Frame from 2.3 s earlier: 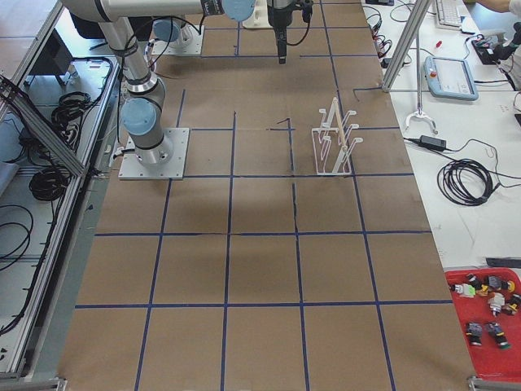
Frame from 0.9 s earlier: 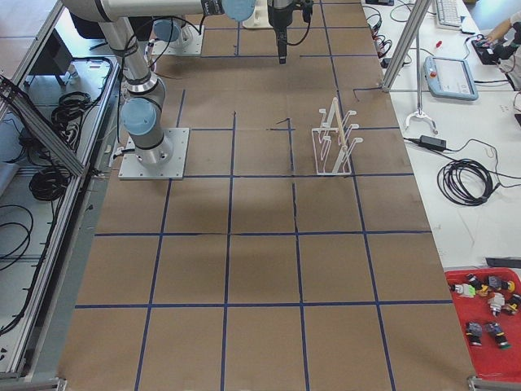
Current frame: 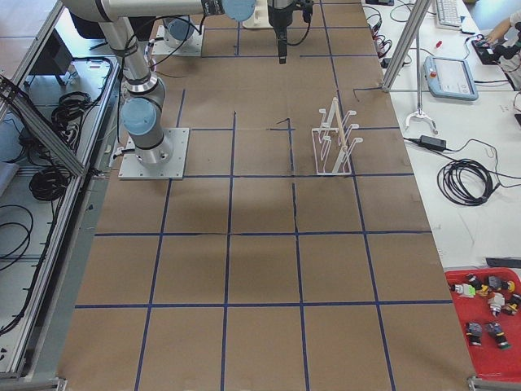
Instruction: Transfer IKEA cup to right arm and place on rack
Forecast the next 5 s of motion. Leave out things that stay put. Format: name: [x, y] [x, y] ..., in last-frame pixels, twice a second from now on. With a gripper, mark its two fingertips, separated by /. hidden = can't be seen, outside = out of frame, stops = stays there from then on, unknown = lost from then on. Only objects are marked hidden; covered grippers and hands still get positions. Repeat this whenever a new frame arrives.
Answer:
robot's left gripper: outside outside [280, 1]/[280, 9] [277, 10]/[277, 19] [275, 14]/[274, 22] [273, 15]/[273, 16] [279, 3]/[279, 3] outside outside outside outside
robot's right gripper: [282, 47]/[283, 63] [282, 47]/[283, 63] [282, 47]/[283, 64] [291, 47]/[292, 64] [302, 40]/[301, 61] [305, 28]/[301, 52] [302, 17]/[296, 42] [297, 9]/[291, 35] stops

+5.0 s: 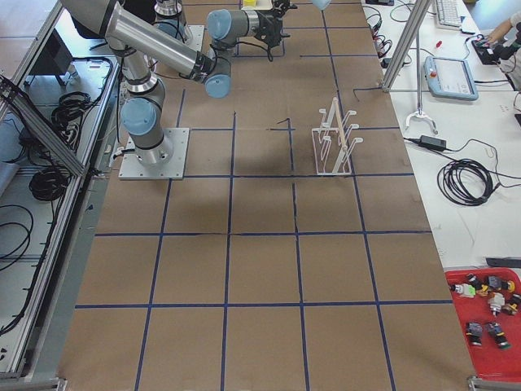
light blue cup: [321, 1] [311, 8] [301, 15] [294, 21] [291, 24] [291, 25] [291, 25] [291, 25] [293, 25] [297, 25] [302, 25]
robot's left gripper: outside [308, 3]/[308, 3] [292, 13]/[292, 13] [284, 22]/[284, 22] [282, 23]/[282, 23] [283, 23]/[282, 23] [283, 23]/[282, 23] [283, 23]/[282, 23] [283, 23]/[282, 23] [289, 22]/[281, 22] [295, 14]/[283, 14]

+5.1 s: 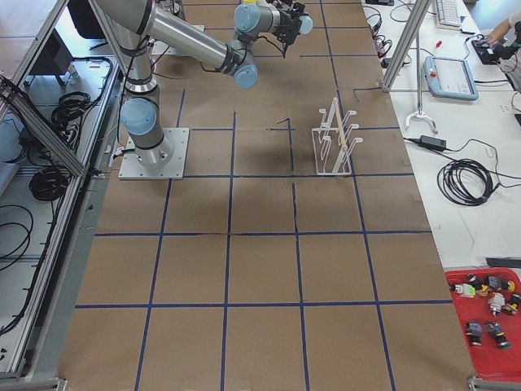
light blue cup: [303, 24] [327, 41] [352, 58] [358, 80] [362, 98] [359, 105] [353, 117] [351, 121] stops
robot's left gripper: [297, 10]/[284, 9] outside outside outside outside outside outside outside outside [251, 5]/[250, 14] [248, 13]/[247, 22]
robot's right gripper: [309, 17]/[302, 33] [332, 30]/[327, 49] [357, 53]/[356, 71] [364, 77]/[366, 92] [363, 91]/[366, 105] [360, 98]/[363, 111] [356, 100]/[358, 115] [356, 95]/[359, 113] [360, 72]/[364, 91] [352, 49]/[355, 69] [333, 19]/[331, 45]

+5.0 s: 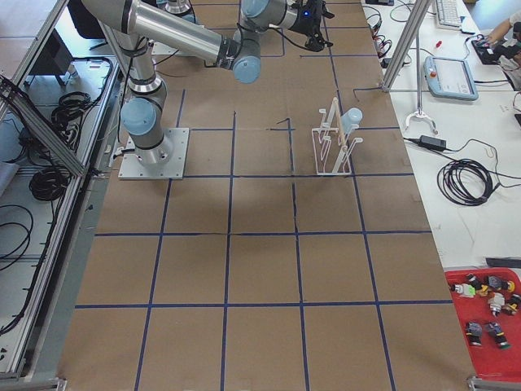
robot's left gripper: [248, 13]/[247, 22] [247, 14]/[246, 21] [251, 14]/[251, 15] [263, 1]/[263, 1] outside outside outside outside outside [307, 8]/[307, 8] [304, 9]/[304, 9]
robot's right gripper: [334, 20]/[333, 45] [319, 6]/[312, 33] [312, 3]/[304, 28] [309, 3]/[301, 27] [310, 4]/[301, 28] outside/[302, 23] [309, 1]/[301, 25] [306, 8]/[296, 30] [303, 9]/[292, 30] [306, 8]/[293, 28] [314, 7]/[301, 27]

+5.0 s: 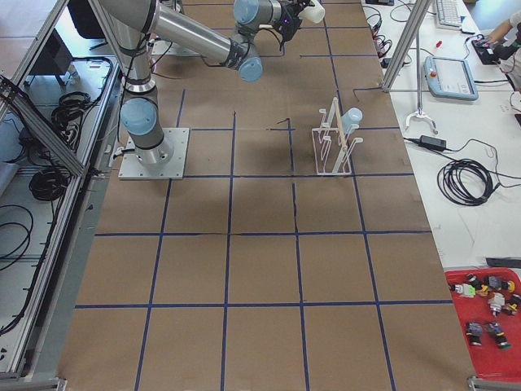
cream white cup: [313, 11] [313, 12] [313, 12] [313, 12] [313, 12] [313, 12] [313, 12] [313, 12] [329, 32] [346, 54] [363, 77]
robot's left gripper: [304, 9]/[304, 9] [304, 9]/[304, 9] [304, 8]/[304, 8] [304, 8]/[303, 8] [303, 8]/[303, 8] [303, 8]/[303, 8] [306, 6]/[302, 6] outside outside outside outside
robot's right gripper: [314, 8]/[301, 27] [320, 6]/[308, 25] [320, 5]/[309, 25] [322, 4]/[310, 24] [321, 4]/[311, 23] [321, 6]/[312, 21] [320, 5]/[311, 20] [320, 5]/[312, 20] [329, 11]/[321, 27] [351, 34]/[345, 52] [370, 70]/[367, 89]

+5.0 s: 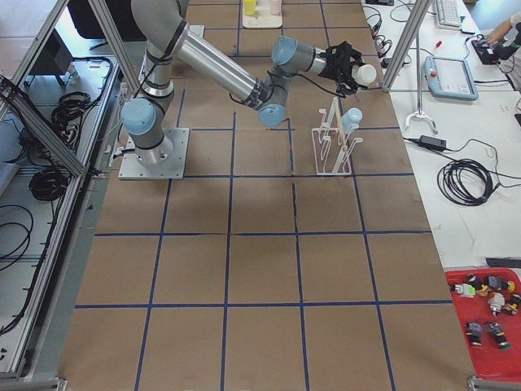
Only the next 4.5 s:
cream white cup: [363, 76] [366, 95] [369, 114] [368, 126] [366, 135] [362, 142] [357, 148] stops
robot's right gripper: [370, 69]/[367, 87] [375, 93]/[376, 109] [376, 109]/[379, 123] [374, 123]/[376, 136] [373, 126]/[375, 140] [370, 128]/[372, 141] [369, 122]/[372, 140] [370, 102]/[374, 121] [352, 84]/[356, 103] [327, 83]/[330, 102]

